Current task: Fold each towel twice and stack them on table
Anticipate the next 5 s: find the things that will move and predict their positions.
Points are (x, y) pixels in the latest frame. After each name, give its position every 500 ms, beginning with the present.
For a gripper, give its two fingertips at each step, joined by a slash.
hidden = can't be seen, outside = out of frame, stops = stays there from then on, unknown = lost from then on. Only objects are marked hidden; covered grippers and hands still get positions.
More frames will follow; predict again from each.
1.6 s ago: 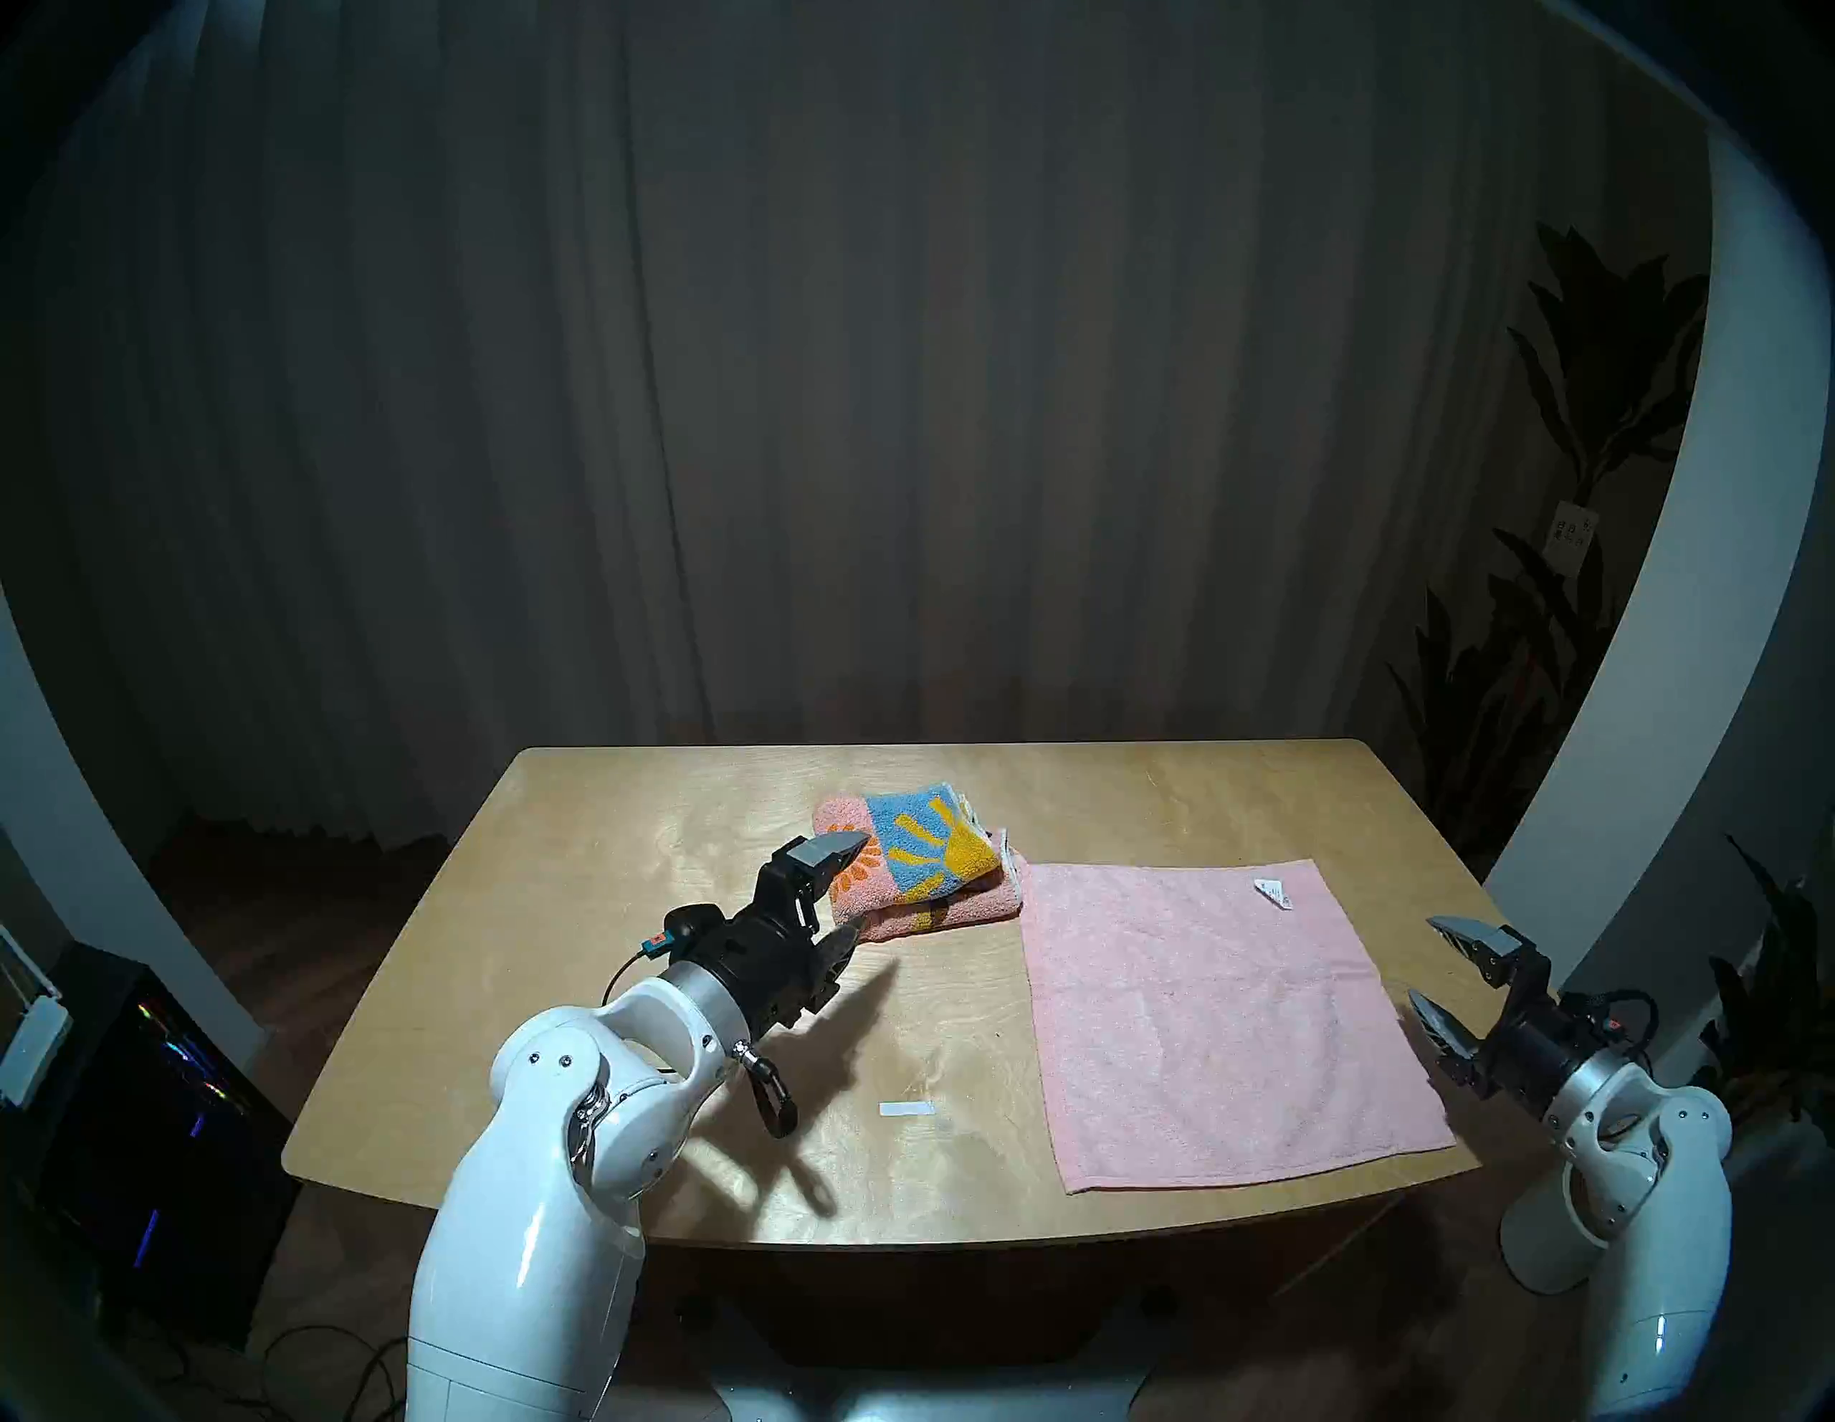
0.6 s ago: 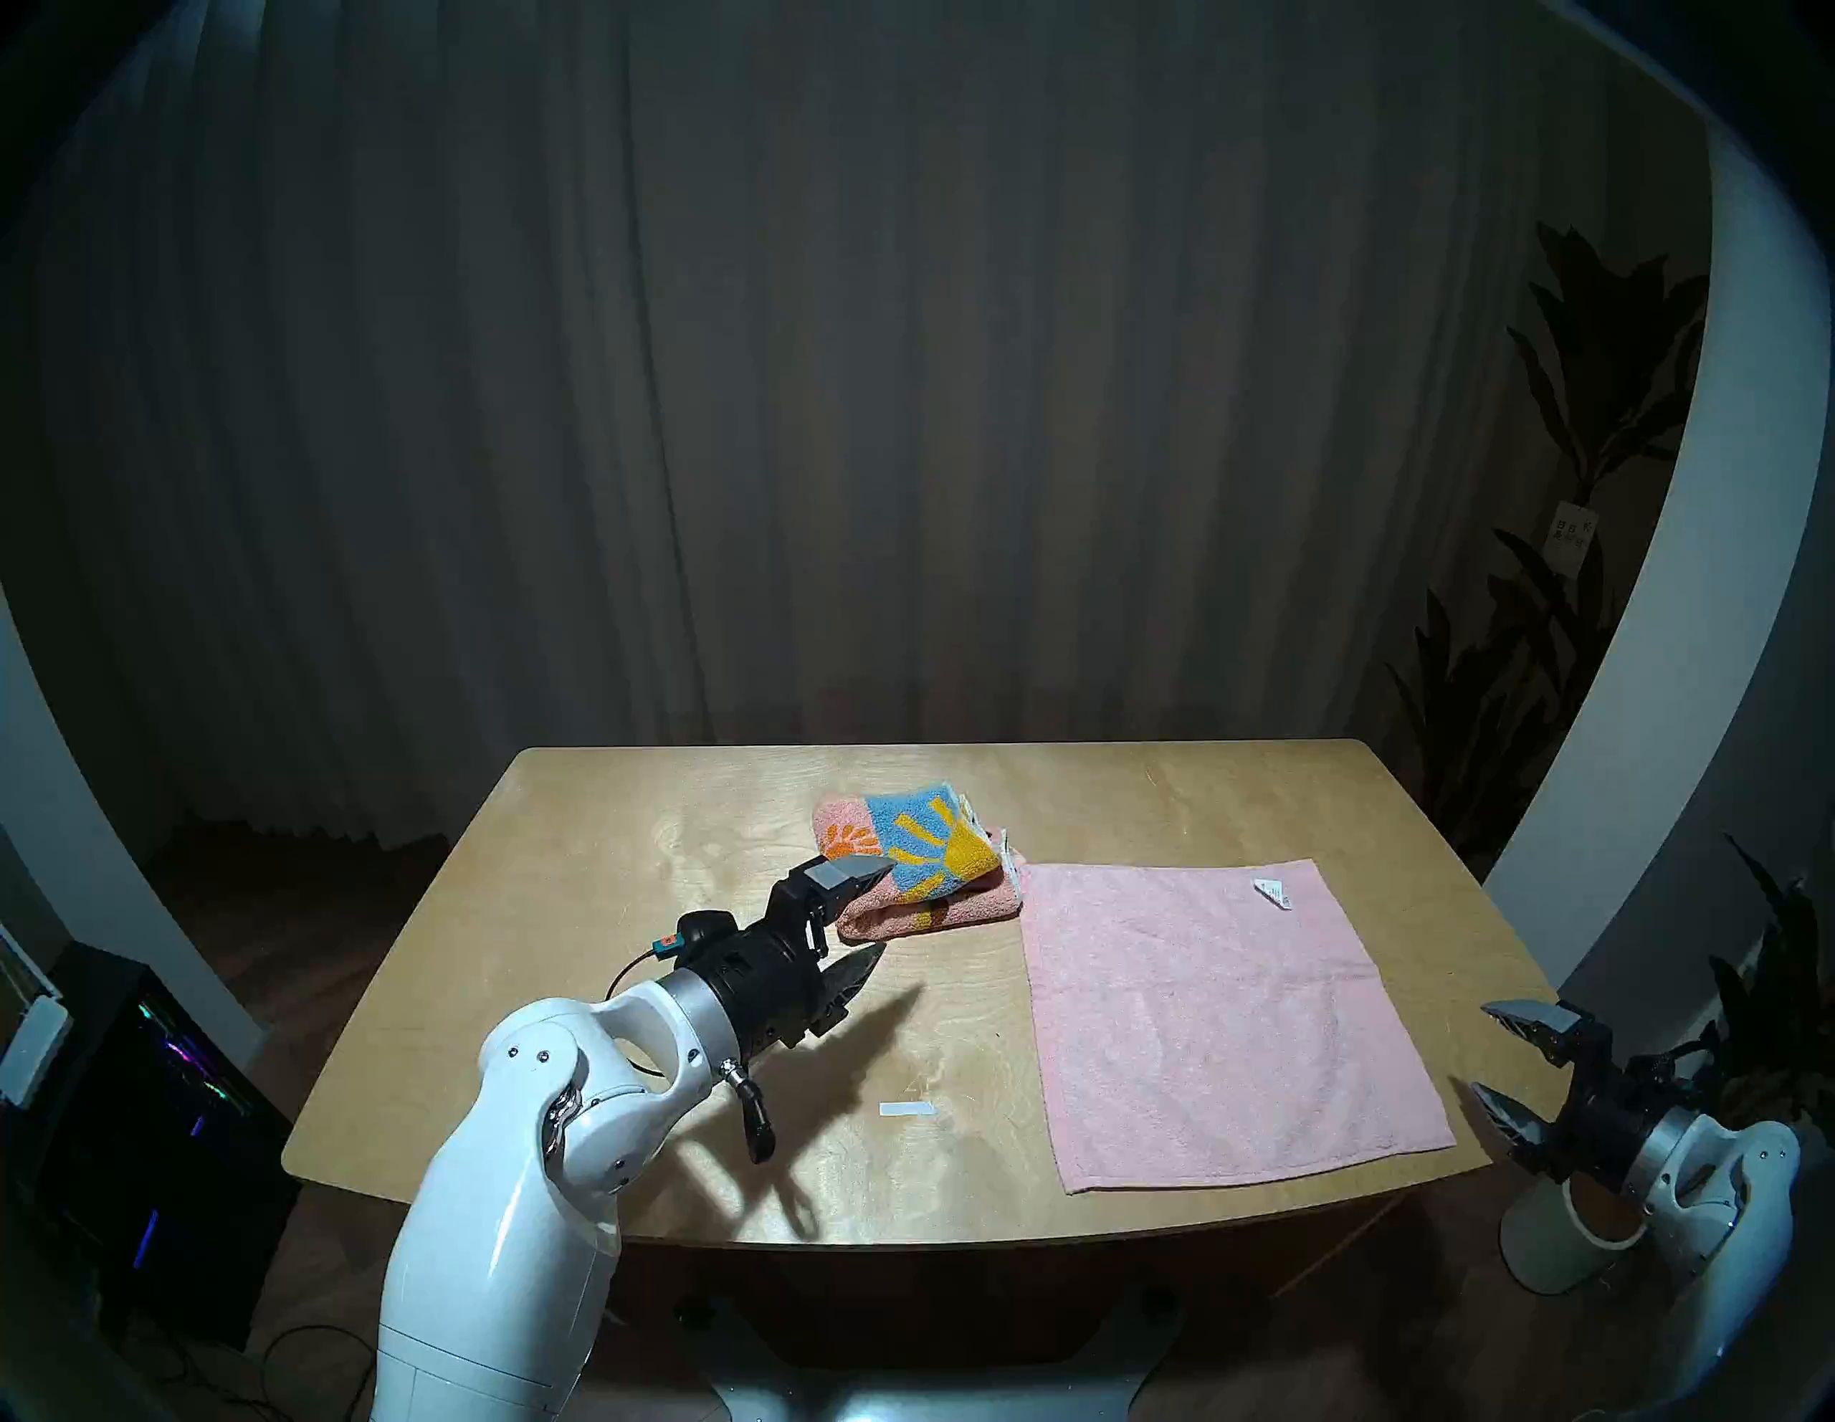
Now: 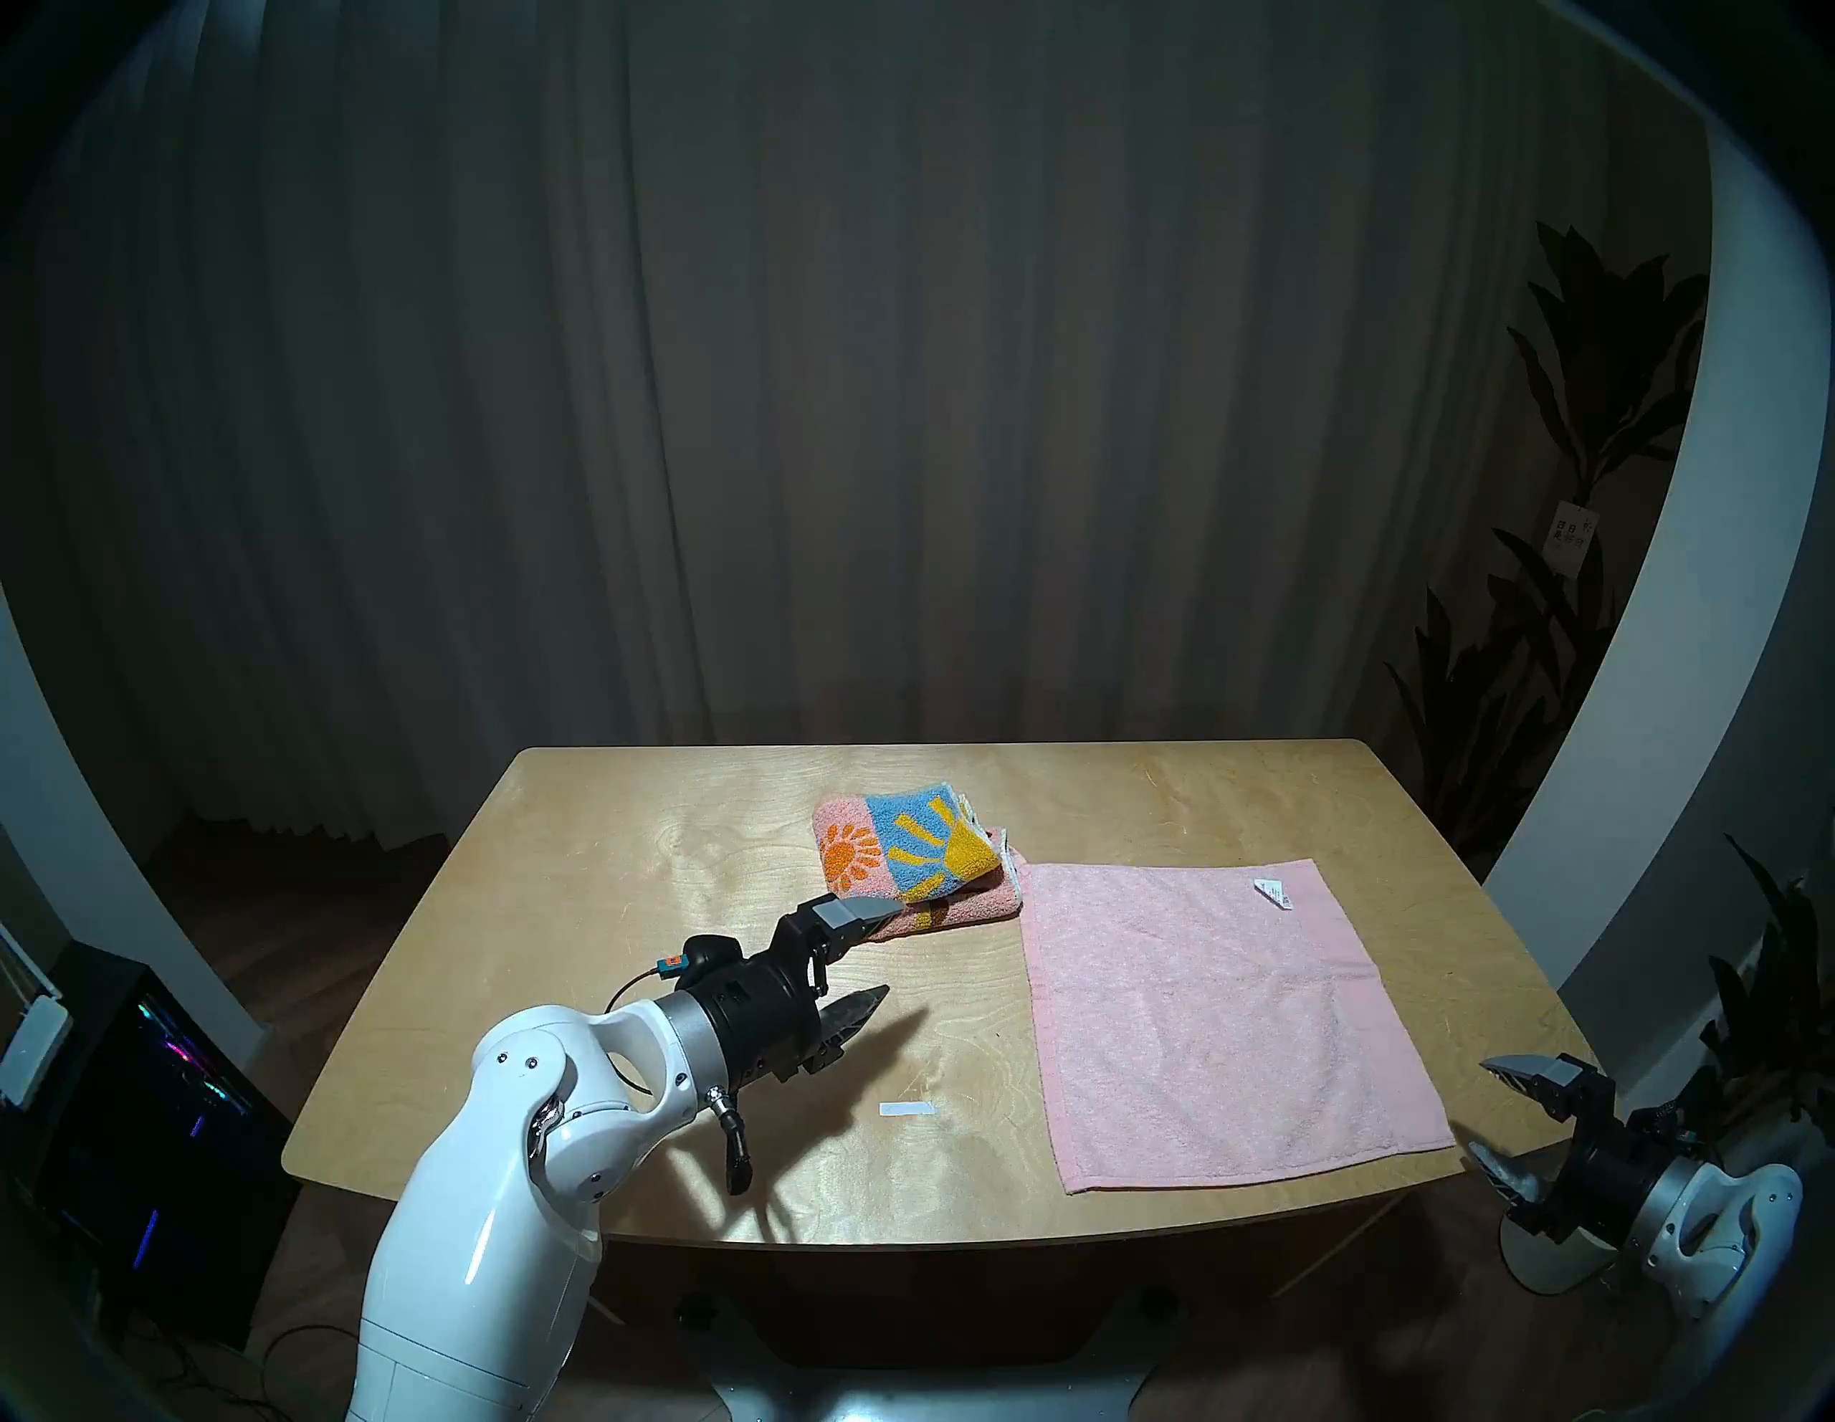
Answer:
robot's left gripper: (889, 986)/(905, 915) (928, 1027)/(952, 958) (969, 1072)/(1002, 1006) (1000, 1106)/(1041, 1042) (1020, 1120)/(1062, 1055) (1052, 1123)/(1096, 1056) (1065, 1136)/(1112, 1066) (1063, 1156)/(1110, 1080) (1066, 1174)/(1115, 1095) (1060, 1182)/(1111, 1101) (1066, 1161)/(1118, 1082)
robot's right gripper: (1474, 1144)/(1483, 1066) (1464, 1156)/(1477, 1073) (1453, 1160)/(1471, 1074) (1463, 1147)/(1490, 1057) (1448, 1141)/(1482, 1048) (1452, 1156)/(1486, 1062) (1435, 1170)/(1467, 1074) (1469, 1119)/(1486, 1010) (1439, 1145)/(1453, 1042) (1432, 1133)/(1450, 1037) (1424, 1130)/(1443, 1037)

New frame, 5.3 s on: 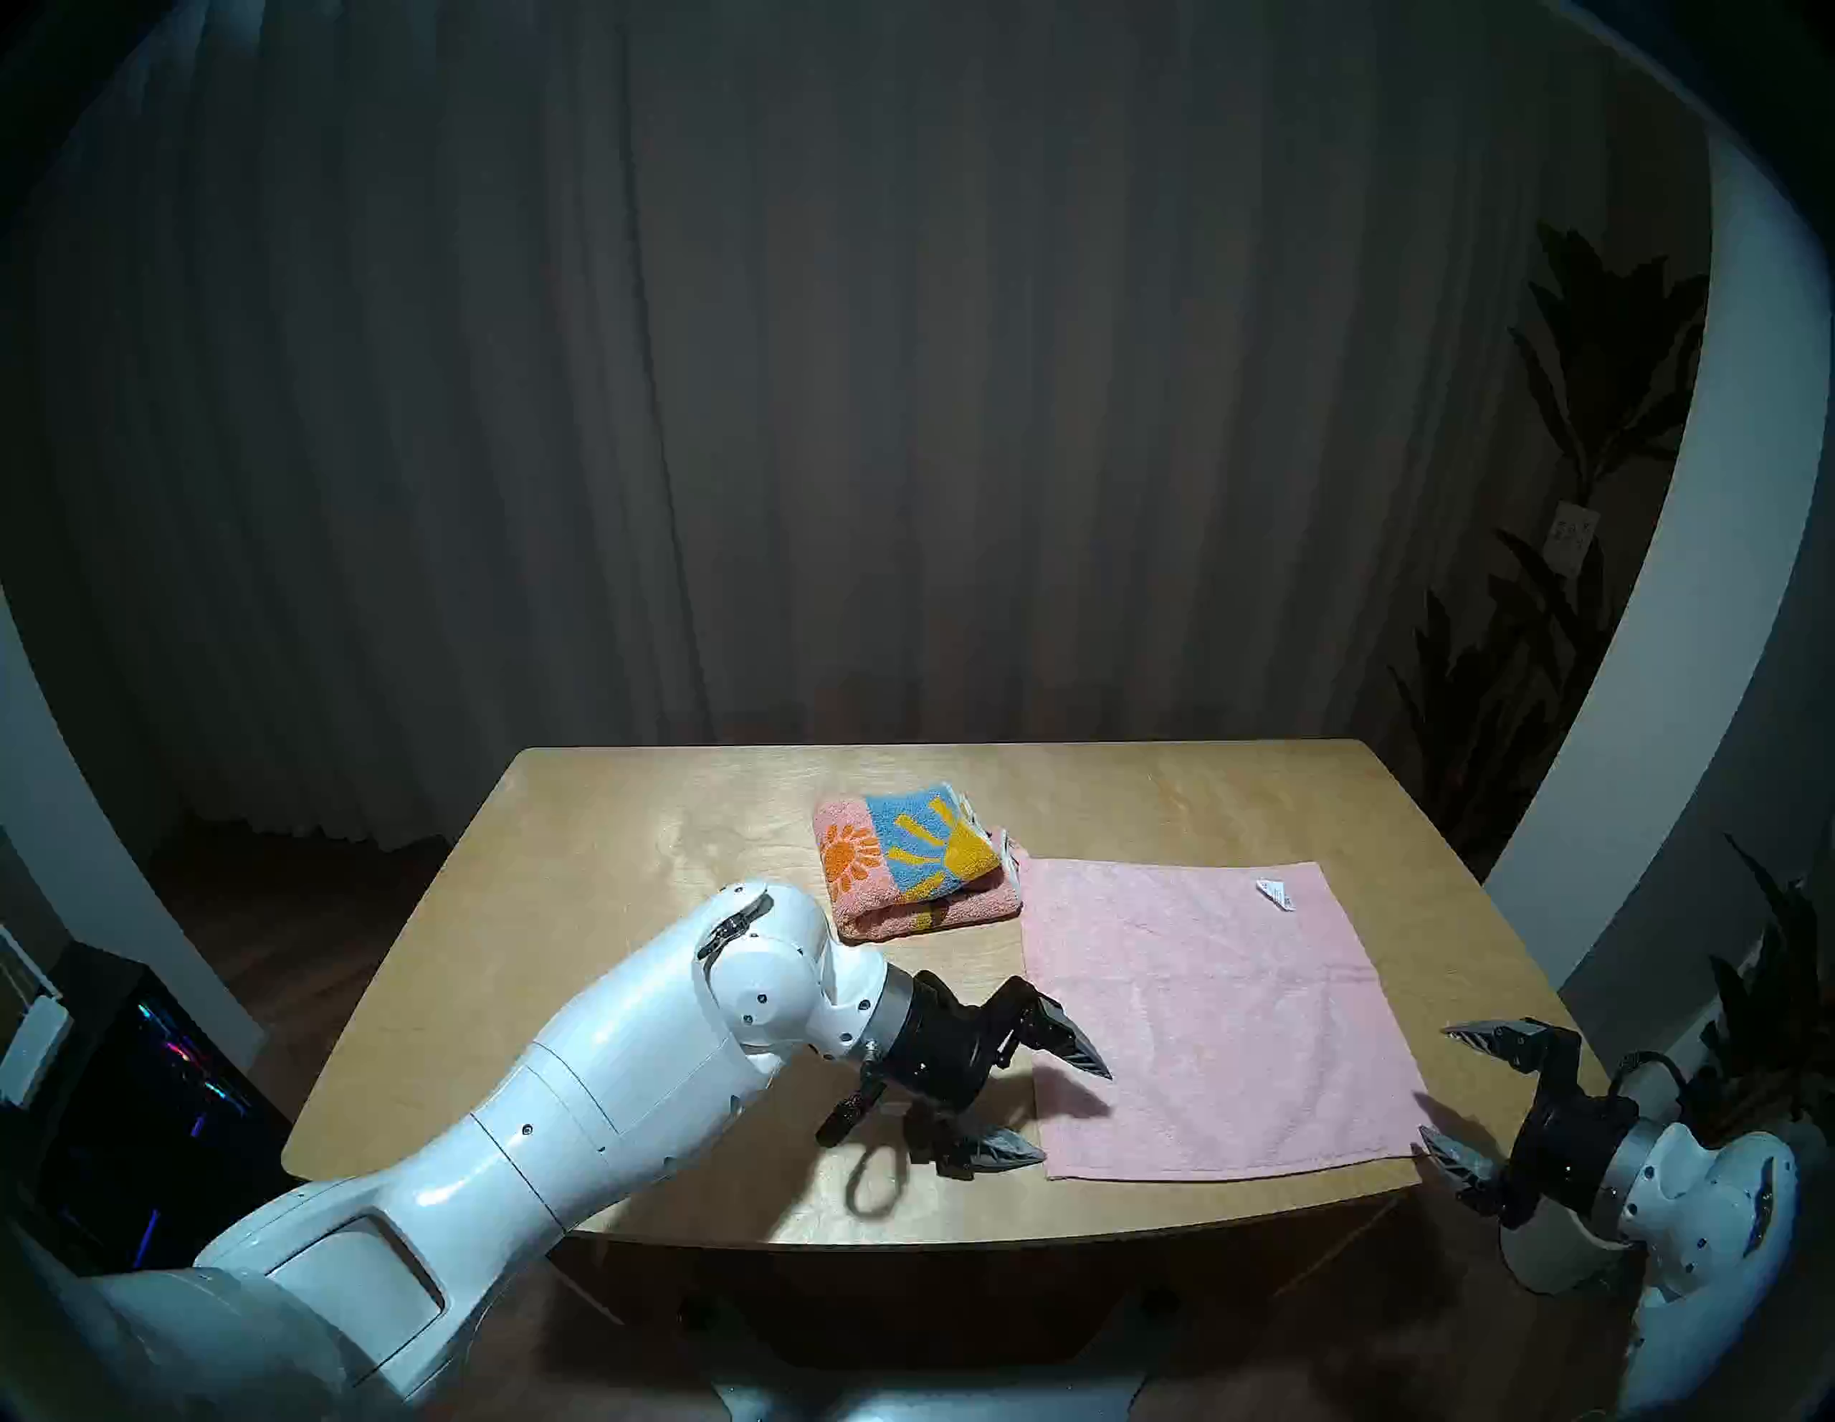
robot's left gripper: (1048, 1155)/(1108, 1085) (1006, 1129)/(1059, 1055) (990, 1131)/(1047, 1063) (1002, 1136)/(1060, 1070) (1014, 1134)/(1073, 1070) (1026, 1135)/(1085, 1071) (1027, 1137)/(1088, 1074) (1000, 1133)/(1061, 1072) (1015, 1128)/(1078, 1077) (1027, 1124)/(1090, 1074) (1024, 1109)/(1086, 1061)
robot's right gripper: (1422, 1126)/(1440, 1034) (1421, 1129)/(1438, 1037) (1403, 1148)/(1424, 1055) (1399, 1158)/(1421, 1067) (1381, 1161)/(1402, 1070) (1388, 1167)/(1408, 1077) (1396, 1185)/(1415, 1094) stops

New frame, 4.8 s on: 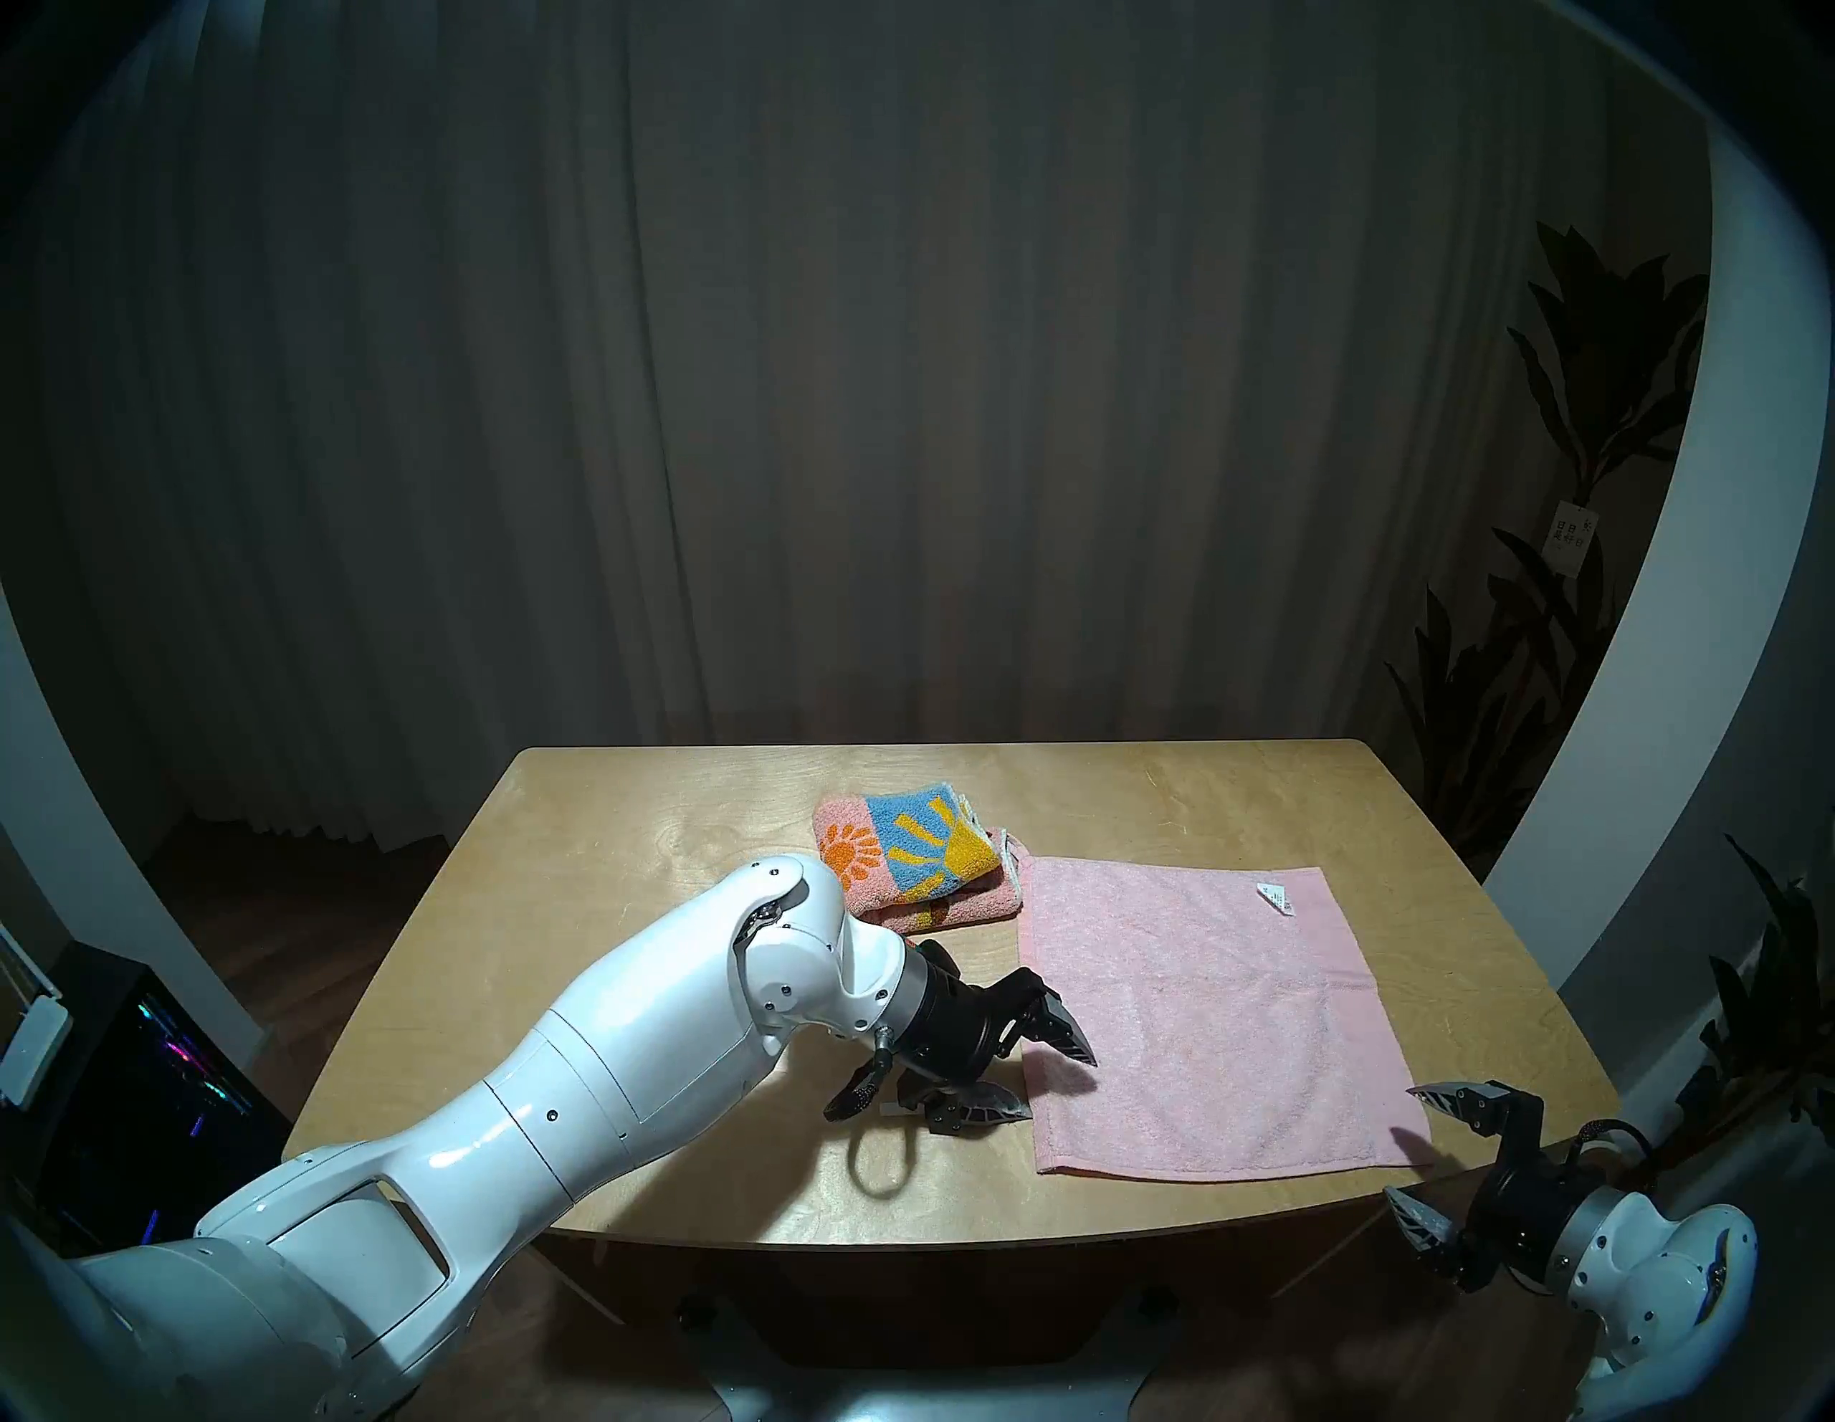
robot's left gripper: (1027, 1119)/(1090, 1070) (1014, 1087)/(1072, 1042) (1018, 1082)/(1072, 1034) (1020, 1094)/(1076, 1049) (1028, 1109)/(1086, 1065) (1035, 1115)/(1094, 1072) (1035, 1115)/(1094, 1071) (1035, 1112)/(1093, 1067) (1046, 1109)/(1101, 1061) (1048, 1116)/(1101, 1062) (1034, 1122)/(1083, 1065)

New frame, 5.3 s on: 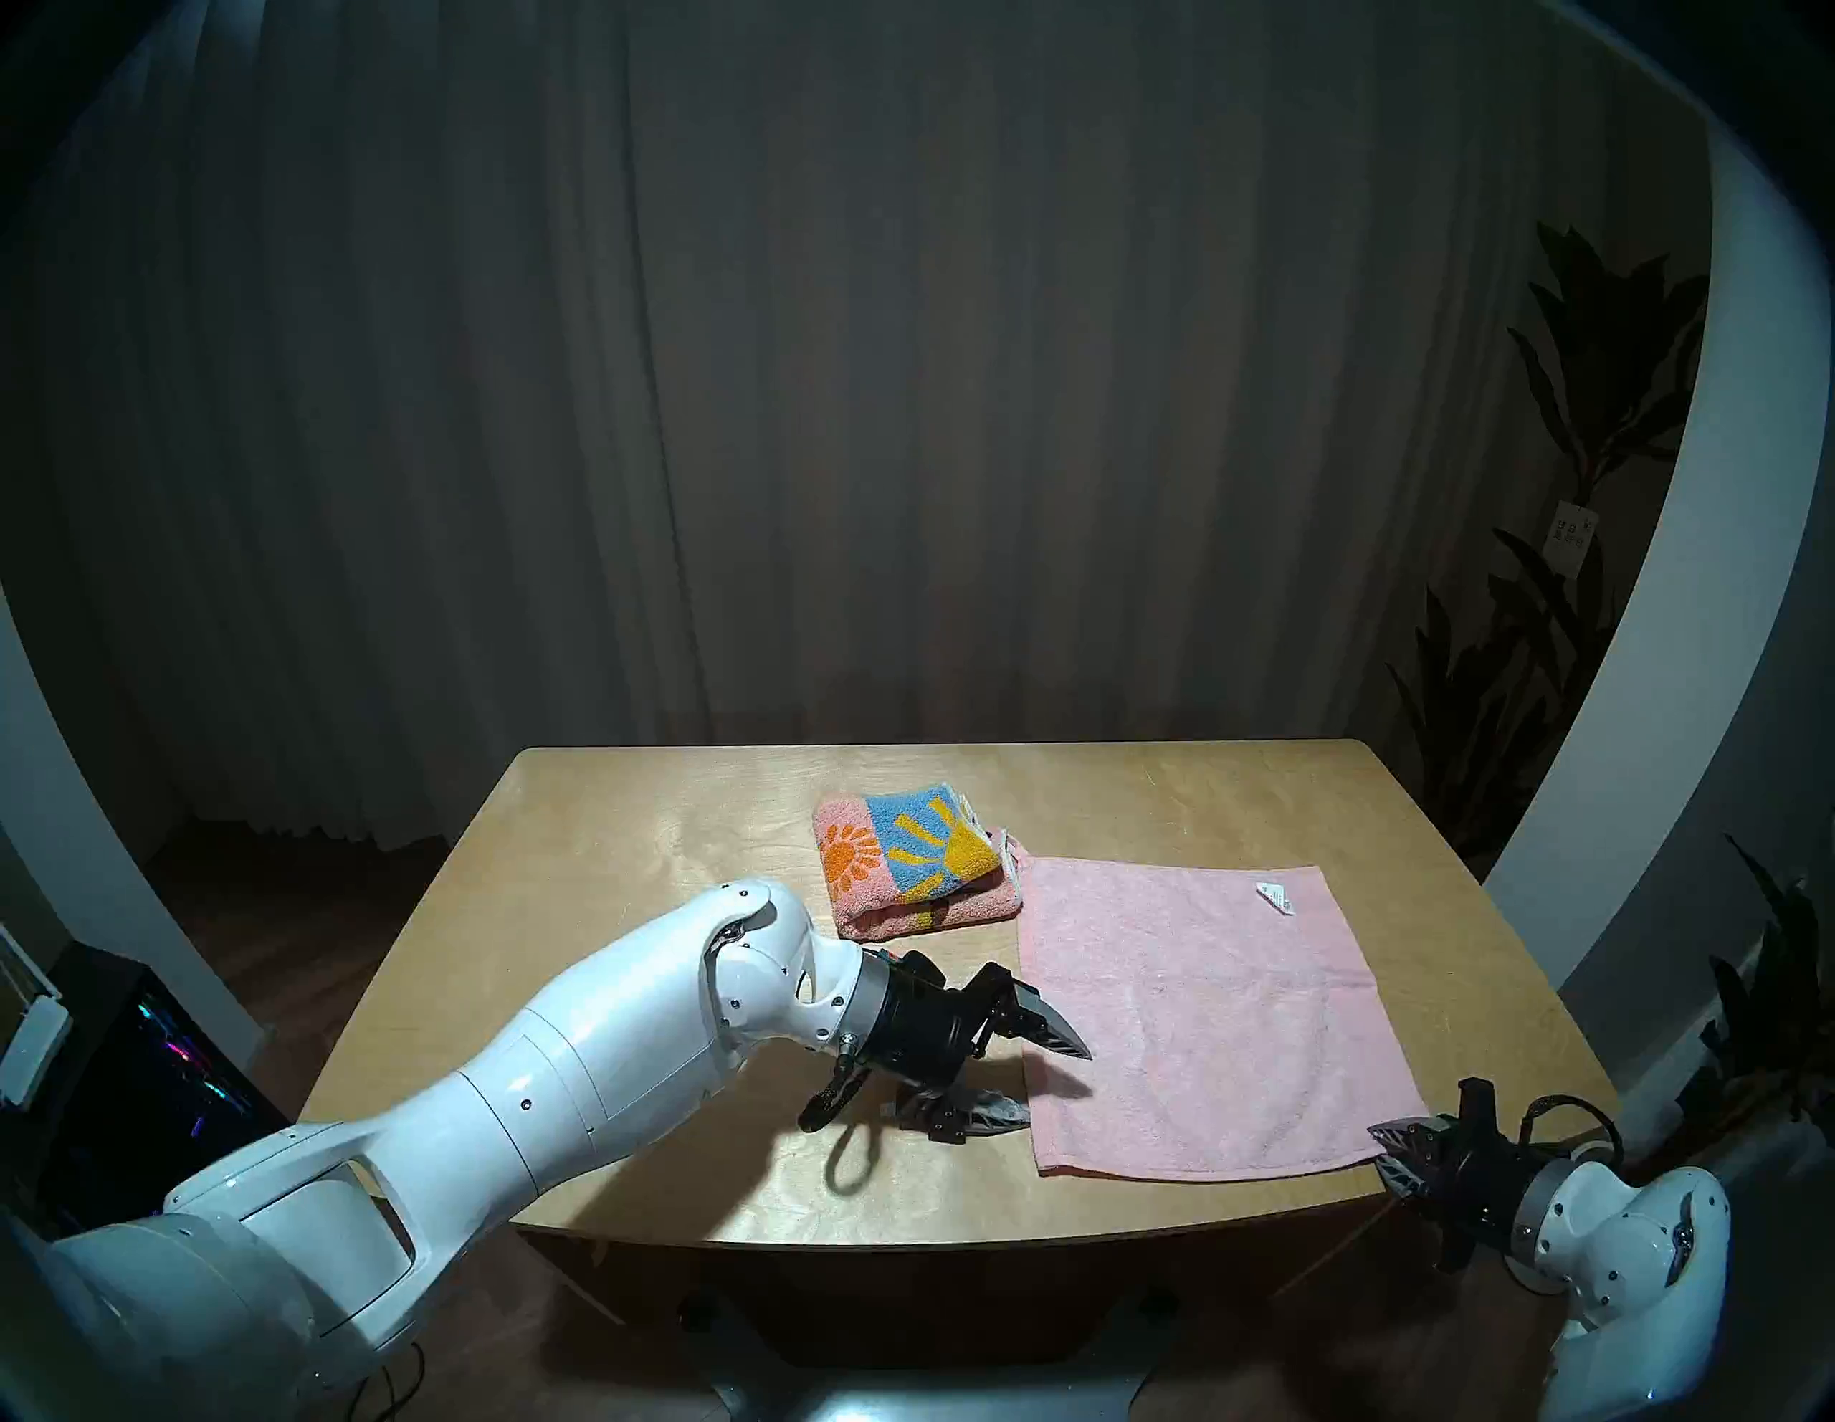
pink towel: (1207, 1021) (1210, 1021) (1210, 1021) (1204, 1009) (1195, 987) (1188, 964) (1184, 949) (1184, 943) (1184, 936) stops
robot's left gripper: (1036, 1122)/(1084, 1065) (1067, 1123)/(1113, 1069) (1067, 1122)/(1113, 1068) (1079, 1107)/(1080, 1105) (1046, 1058)/(1047, 1056) (1053, 1036)/(1054, 1033) (1052, 962)/(1052, 959) (1053, 919)/(1053, 916) (1042, 893)/(1042, 891) (1041, 858)/(1041, 855) (1036, 874)/(1036, 869)
robot's right gripper: (1368, 1151)/(1370, 1123) (1358, 1152)/(1360, 1124) (1356, 1138)/(1357, 1126) (1361, 1130)/(1362, 1119) (1373, 1107)/(1373, 1103) (1379, 1038)/(1379, 1035) (1349, 977)/(1350, 974) (1328, 952)/(1328, 949) (1325, 906)/(1326, 904) (1312, 869)/(1313, 867) (1292, 867)/(1292, 865)

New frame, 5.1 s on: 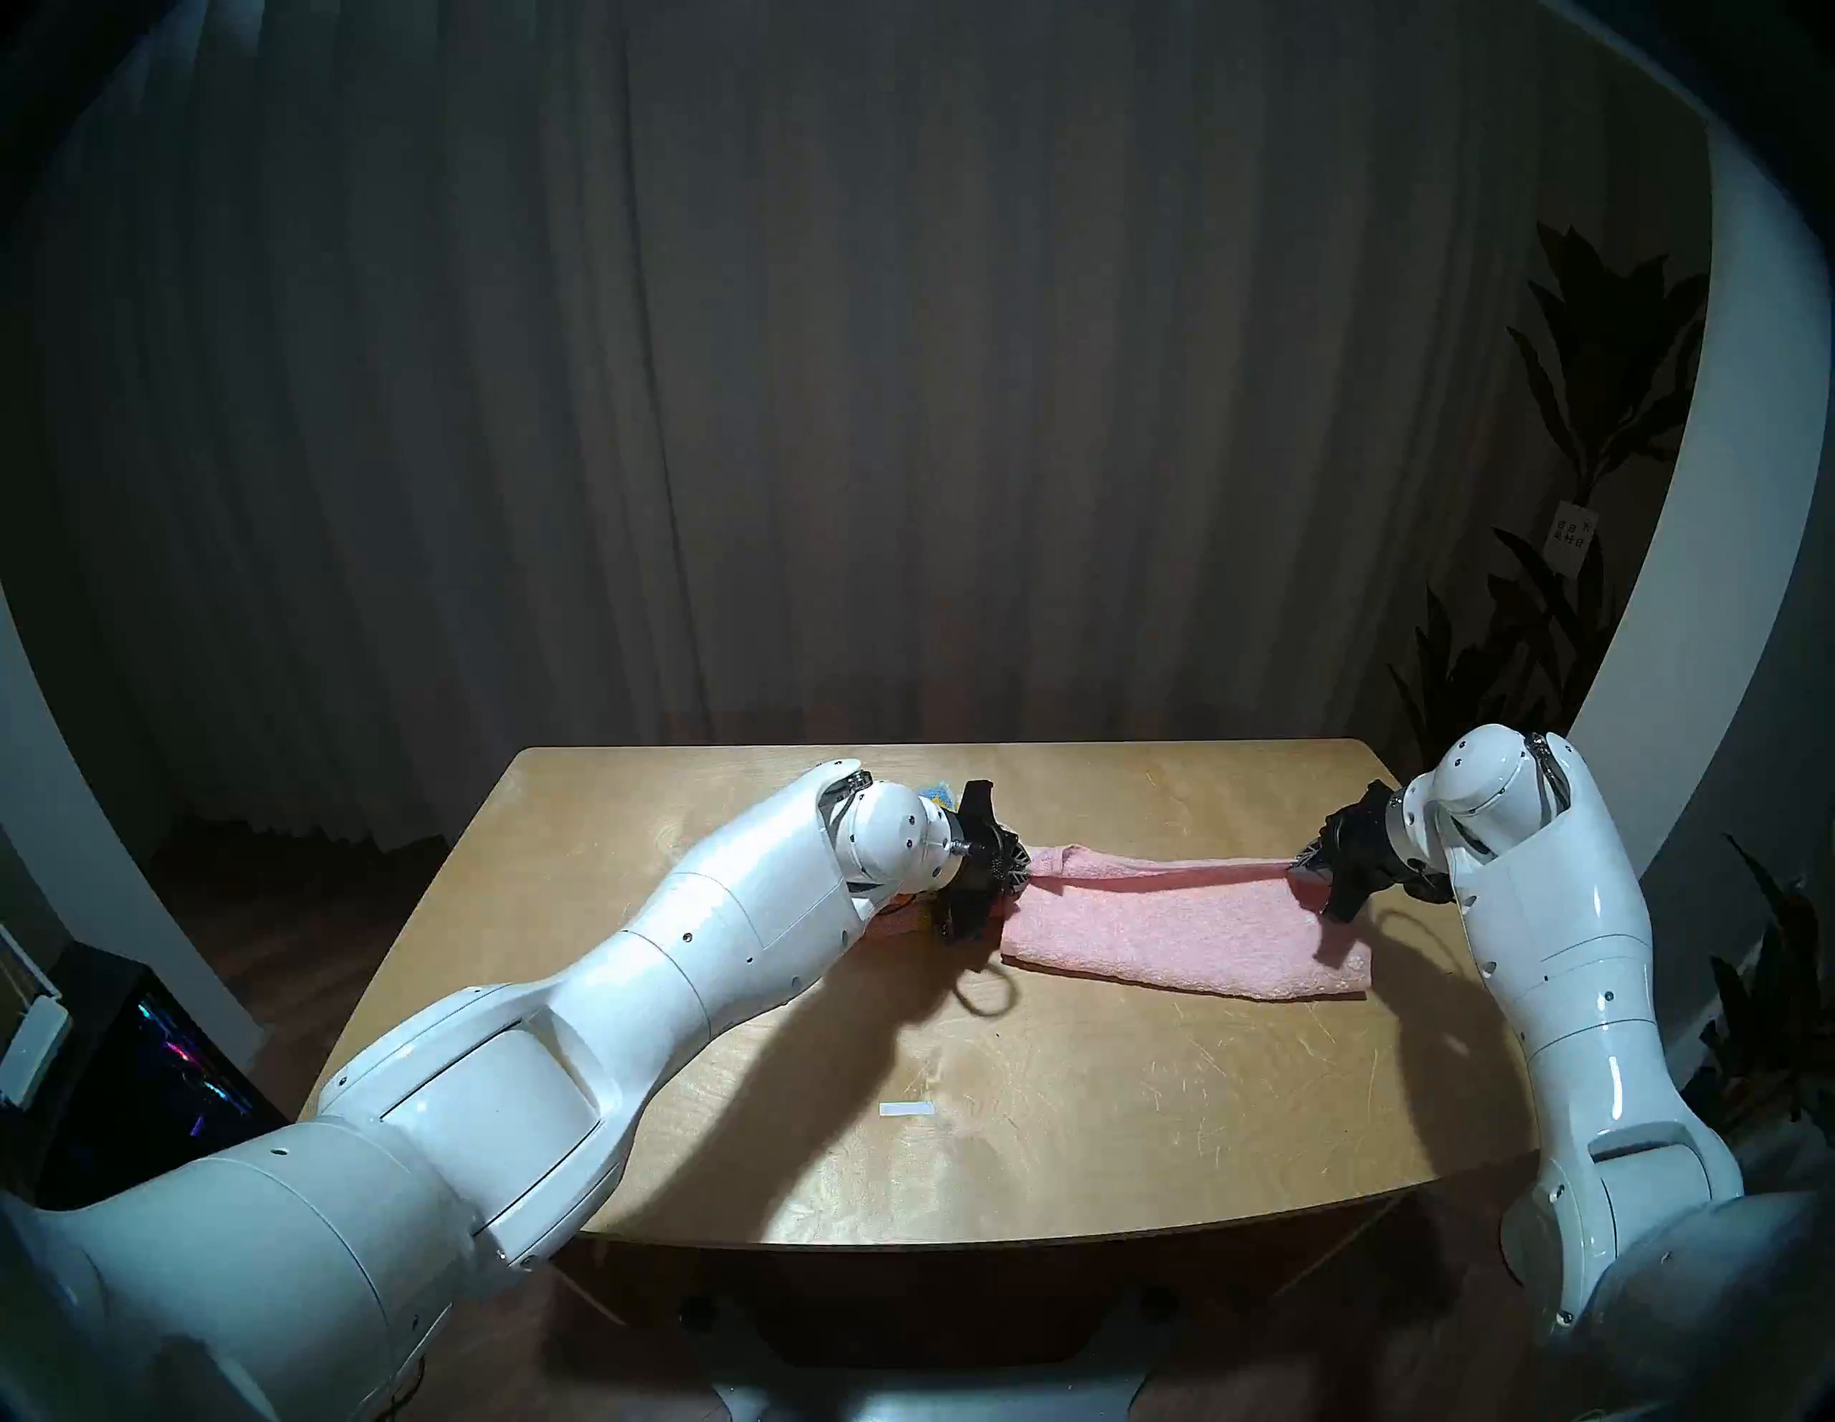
robot's left gripper: (1035, 877)/(1035, 869) (1030, 860)/(1032, 842) (1089, 837)/(1106, 763) (1156, 747)/(1178, 665) (1062, 742)/(1084, 665) (933, 753)/(953, 681) (842, 745)/(859, 676) (803, 741)/(816, 672) (789, 733)/(797, 664) (773, 719)/(773, 651) (761, 720)/(756, 655)
robot's right gripper: (1289, 868)/(1290, 866) (1271, 873)/(1287, 842) (1264, 849)/(1290, 793) (1268, 794)/(1292, 733) (1244, 801)/(1264, 736) (1221, 819)/(1238, 749) (1230, 830)/(1248, 758) (1285, 844)/(1321, 785) (1233, 843)/(1276, 811) (1251, 779)/(1305, 772) (1212, 769)/(1279, 738)

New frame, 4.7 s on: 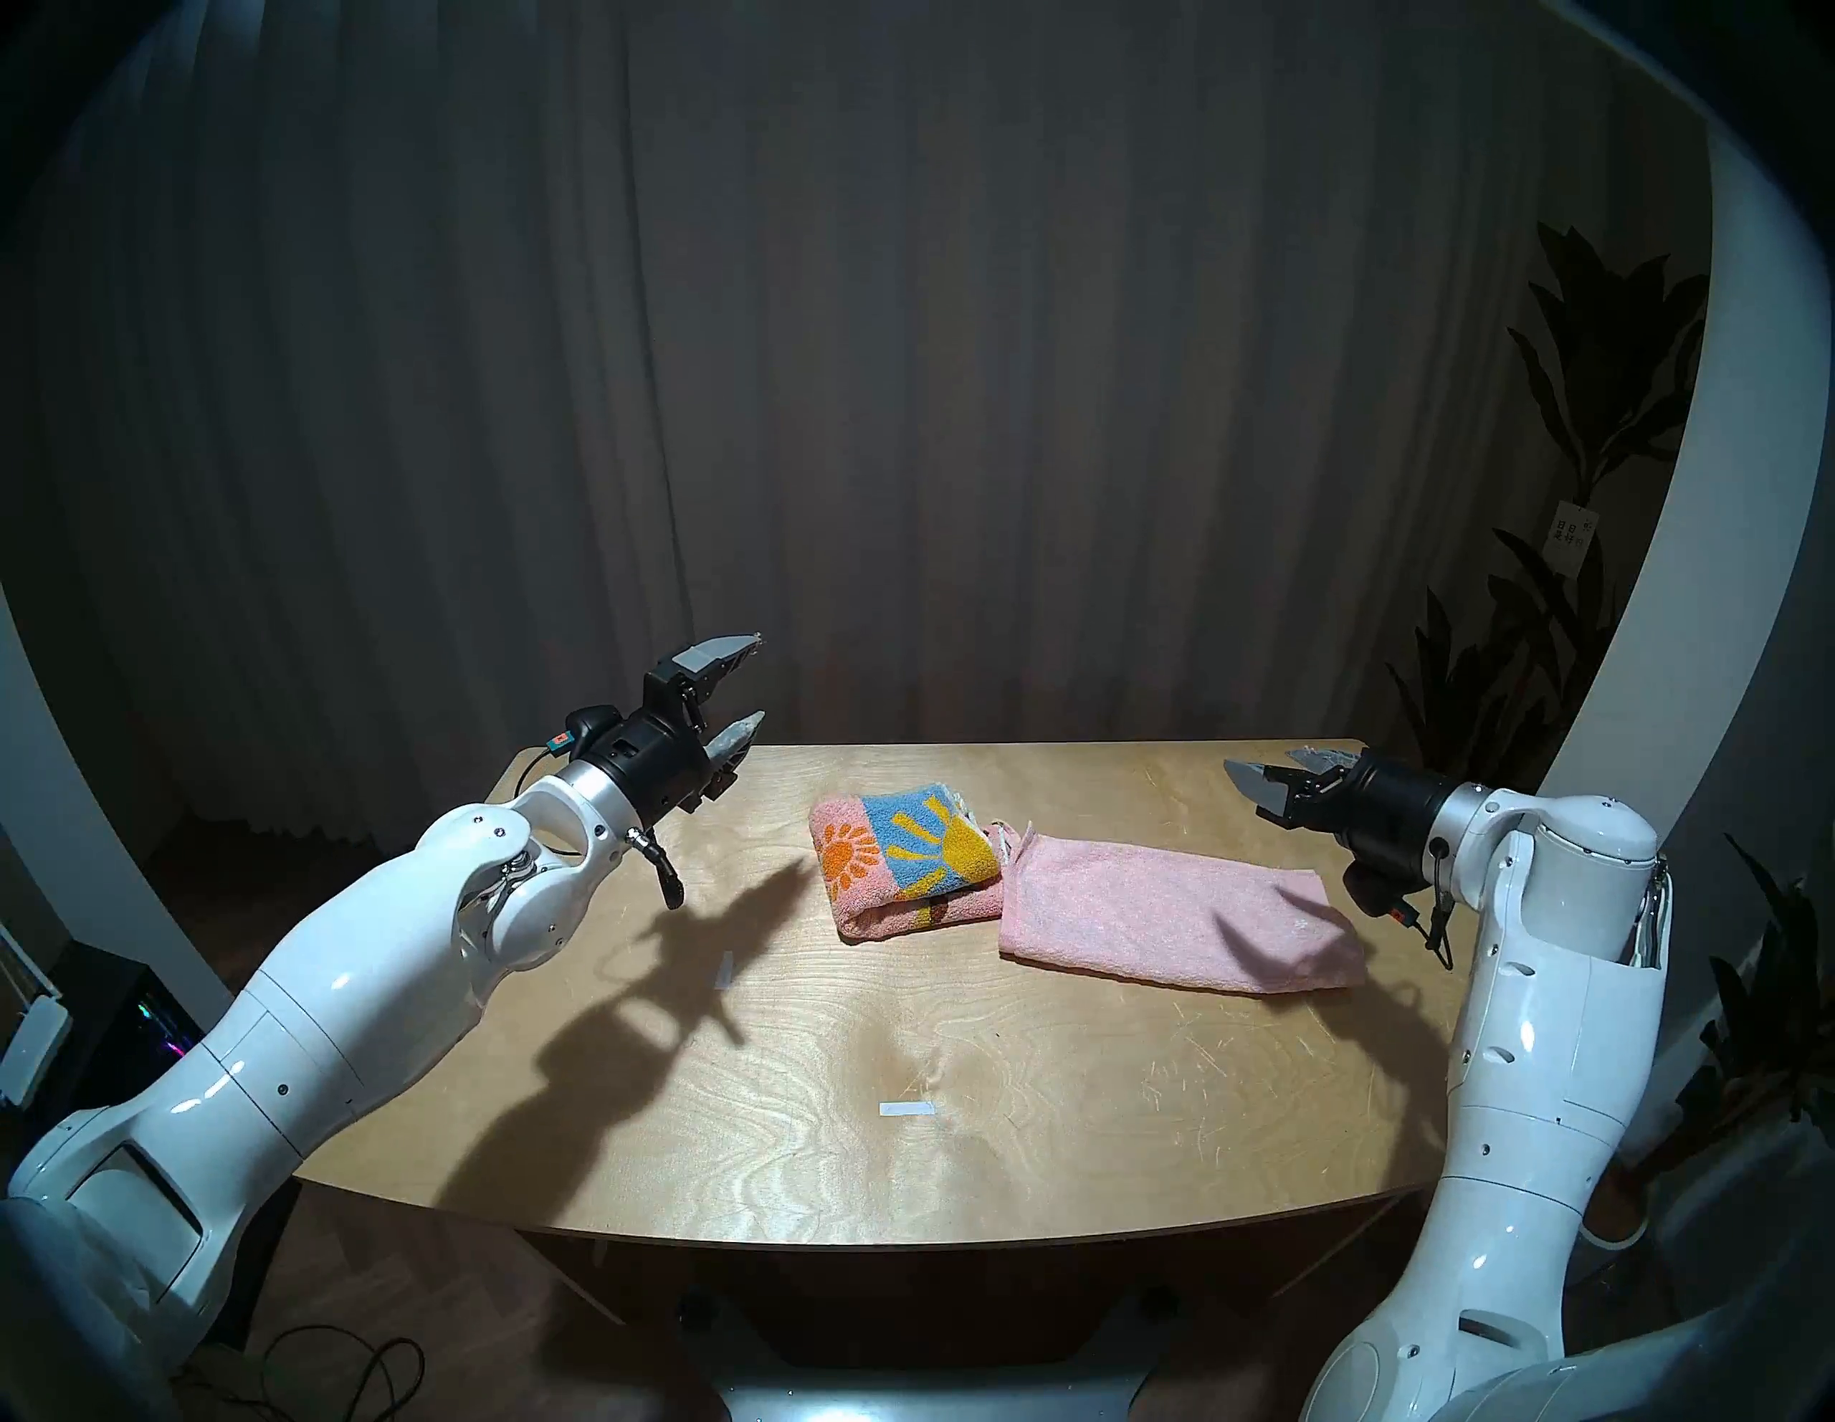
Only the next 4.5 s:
robot's left gripper: (766, 712)/(762, 645) (759, 725)/(754, 660) (755, 725)/(751, 662) (750, 729)/(747, 667) (742, 746)/(739, 687) (766, 742)/(765, 685) (770, 748)/(774, 690) (753, 753)/(757, 694) (740, 760)/(742, 700) (741, 762)/(744, 702)
robot's right gripper: (1235, 761)/(1292, 756) (1200, 793)/(1265, 746) (1258, 828)/(1308, 757) (1287, 826)/(1300, 743) (1281, 862)/(1264, 786) (1324, 943)/(1343, 863) (1346, 987)/(1370, 908) (1313, 975)/(1327, 899) (1326, 985)/(1337, 908) (1312, 1005)/(1320, 928)

